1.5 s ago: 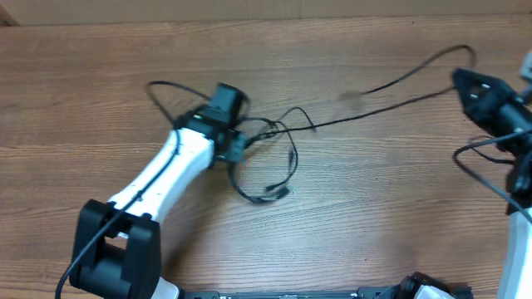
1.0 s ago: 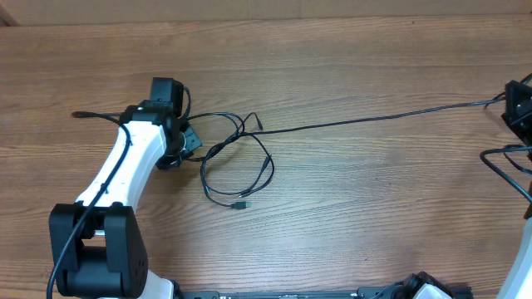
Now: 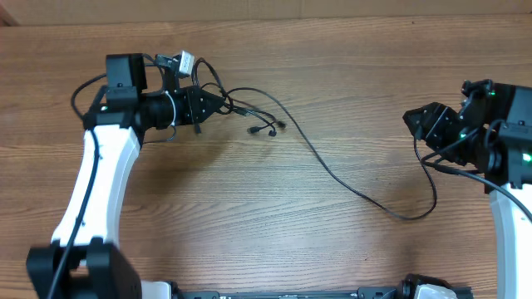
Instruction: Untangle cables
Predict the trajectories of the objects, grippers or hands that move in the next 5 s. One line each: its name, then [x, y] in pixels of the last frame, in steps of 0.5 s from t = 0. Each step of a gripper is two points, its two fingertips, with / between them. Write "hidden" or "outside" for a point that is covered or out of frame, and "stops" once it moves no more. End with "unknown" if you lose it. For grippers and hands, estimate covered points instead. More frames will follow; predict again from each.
long black cable: [349, 170] [354, 170] [360, 170] [362, 165] [377, 163] [402, 172] [411, 181] stops
black USB cable: [223, 101] [231, 110] [239, 118] [249, 120] [248, 124] [236, 136] [237, 144] [243, 152] [248, 158] stops
thin black USB cable: [236, 106] [243, 116] [250, 125] [259, 127] [256, 132] [248, 140] [256, 142] [265, 149] [270, 154] stops
robot's left gripper: [221, 101]/[222, 101] [233, 109]/[233, 109] [254, 121]/[254, 121] [254, 121]/[254, 121] [254, 121]/[254, 121] [239, 115]/[242, 117] [265, 129]/[272, 132] [278, 149]/[307, 158] [273, 147]/[304, 157] stops
robot's right gripper: [406, 118]/[424, 130] [335, 112]/[361, 113] [281, 117]/[299, 102] [268, 119]/[269, 119] [369, 99]/[369, 99] [387, 117]/[387, 117] [409, 149]/[438, 170] [403, 140]/[431, 174] [407, 145]/[440, 178] [412, 151]/[446, 177] [396, 158]/[431, 174]

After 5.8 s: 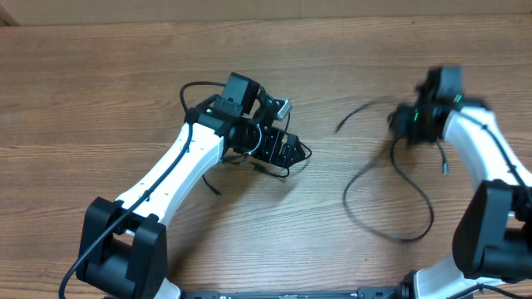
long black cable: [394, 166] [418, 121] [416, 123] [414, 125] [412, 126] [411, 127] [453, 76] [503, 141] hidden hidden hidden
robot's right gripper: [398, 126]/[398, 126] [427, 85]/[439, 90] [418, 114]/[457, 138] [374, 162]/[408, 183] [356, 158]/[389, 159] [375, 162]/[375, 162] [528, 48]/[528, 48] outside outside outside outside

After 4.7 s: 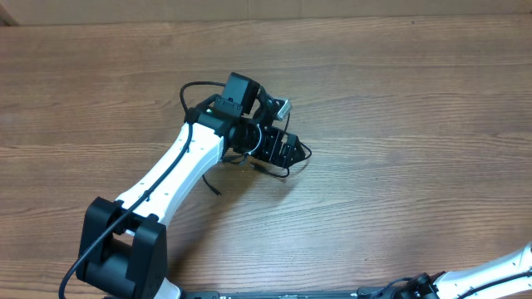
black USB cable: [248, 158] [248, 158] [248, 158] [248, 158] [248, 158] [248, 158] [248, 158] [248, 158] [248, 158] [272, 124] [302, 102]
thin black USB cable: [270, 154] [270, 154] [270, 154] [270, 154] [270, 154] [270, 154] [270, 154] [270, 154] [270, 154] [291, 131] [318, 117]
robot's left gripper: [273, 147]/[303, 156] [273, 147]/[303, 156] [273, 147]/[303, 156] [273, 147]/[303, 156] [273, 147]/[303, 156] [273, 147]/[303, 156] [273, 147]/[303, 156] [274, 140]/[305, 151] [266, 114]/[296, 123] [312, 135]/[312, 135] [310, 70]/[311, 70]
robot's right gripper: outside outside outside [466, 98]/[513, 126] [422, 120]/[467, 133] [421, 177]/[475, 173] [415, 185]/[469, 186] [357, 175]/[386, 190] [345, 179]/[367, 200] [344, 178]/[367, 198] [343, 158]/[364, 171]

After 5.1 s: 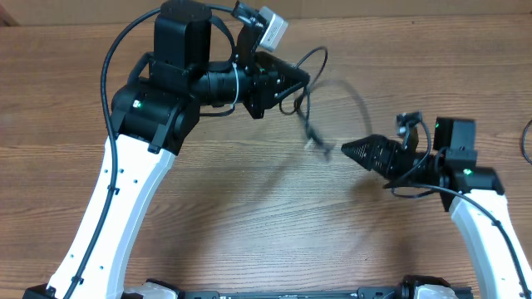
black USB cable: [309, 101] [269, 115] [273, 131] [308, 122] [372, 140] [361, 145] [351, 150] [343, 154] stops
thin black USB cable: [324, 116] [281, 131] [287, 154] [321, 136] [381, 143] [372, 149] [363, 156] [356, 161] stops
robot's left gripper: [307, 77]/[307, 77] [282, 76]/[282, 76] [287, 88]/[287, 88] [237, 77]/[237, 77] [158, 75]/[158, 75] [208, 83]/[220, 83] [235, 98]/[259, 109] [290, 124]/[314, 134] [356, 128]/[371, 124] [363, 155]/[377, 138] [361, 147]/[369, 138]
robot's right gripper: [344, 151]/[365, 162] [311, 165]/[330, 150] [282, 146]/[295, 135] [367, 144]/[367, 144] [441, 149]/[441, 149] [361, 119]/[361, 119] [349, 115]/[373, 110] [406, 133]/[441, 163] [426, 145]/[458, 181] [427, 147]/[458, 183] [423, 157]/[455, 192]

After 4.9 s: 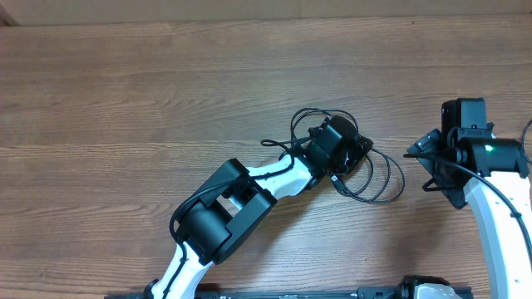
black USB cable: [343, 154] [343, 154] [343, 154] [337, 141] [311, 118] [304, 120] [229, 79] [204, 77] [227, 108] [246, 125] [258, 129]
thin black USB cable: [356, 161] [356, 161] [357, 160] [347, 152] [316, 141] [304, 151] [254, 184] [239, 193] stops
robot's left gripper: [362, 152]/[371, 141] [357, 141]/[364, 133] [365, 138]/[368, 134] [350, 127]/[350, 127] [320, 99]/[320, 99] [322, 99]/[322, 99] [227, 29]/[227, 29] [200, 30]/[200, 30] [221, 79]/[221, 79] [240, 95]/[240, 96] [268, 105]/[268, 105]
robot's right gripper: [424, 155]/[455, 190] [423, 156]/[455, 191] [421, 156]/[453, 191] [412, 154]/[444, 187] [350, 126]/[381, 141] [276, 142]/[302, 134] [283, 160]/[316, 159] [290, 148]/[322, 144] [265, 110]/[287, 84] [253, 121]/[261, 84] [241, 118]/[250, 89]

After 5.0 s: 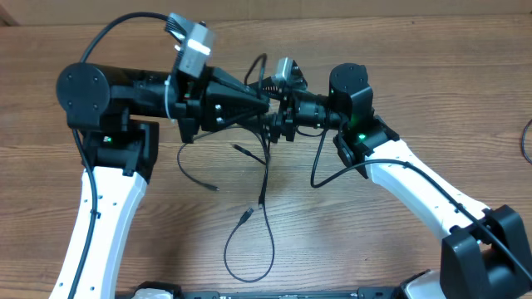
black USB cable: [259, 130] [300, 90] [370, 80] [454, 86] [465, 83] stops
robot's left gripper: [270, 107]/[270, 107] [263, 88]/[260, 112] [267, 65]/[262, 104] [268, 64]/[263, 97] stops
robot's right gripper: [241, 115]/[250, 89] [310, 60]/[310, 60] outside [461, 44]/[461, 44] [458, 25]/[490, 38] [473, 52]/[506, 79] [466, 57]/[500, 87] [380, 65]/[419, 78] [358, 73]/[401, 81] [315, 100]/[353, 111] [311, 143]/[343, 158]

